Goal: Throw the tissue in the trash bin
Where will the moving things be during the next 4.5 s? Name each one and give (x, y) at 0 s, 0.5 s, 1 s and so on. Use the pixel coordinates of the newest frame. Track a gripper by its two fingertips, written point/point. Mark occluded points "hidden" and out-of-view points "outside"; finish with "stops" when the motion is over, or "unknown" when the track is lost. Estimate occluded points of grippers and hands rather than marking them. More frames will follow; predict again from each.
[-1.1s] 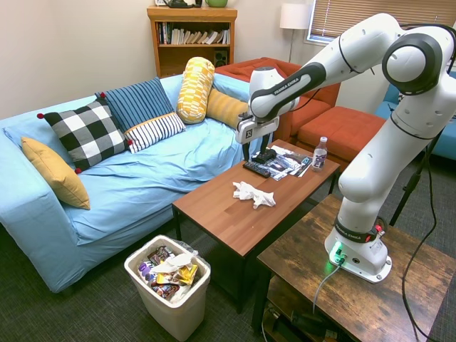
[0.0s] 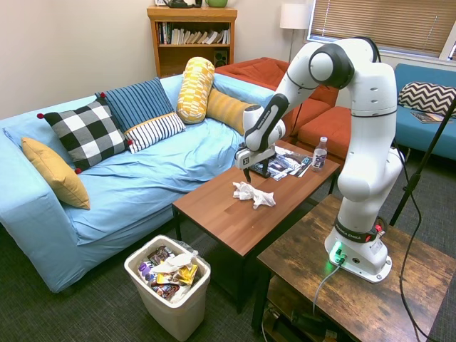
crumpled white tissue: (254, 194) (254, 194) (254, 194) (254, 195) (252, 194) (247, 191) (242, 188) (222, 206) (193, 238) (177, 255)
robot gripper: (249, 182)/(264, 175) (249, 192)/(263, 185) (251, 197)/(265, 190) (252, 199)/(264, 192) (250, 198)/(259, 192) (246, 193)/(253, 189) (242, 188)/(246, 186) (219, 206)/(225, 202) (183, 238)/(194, 231) (164, 255)/(177, 247)

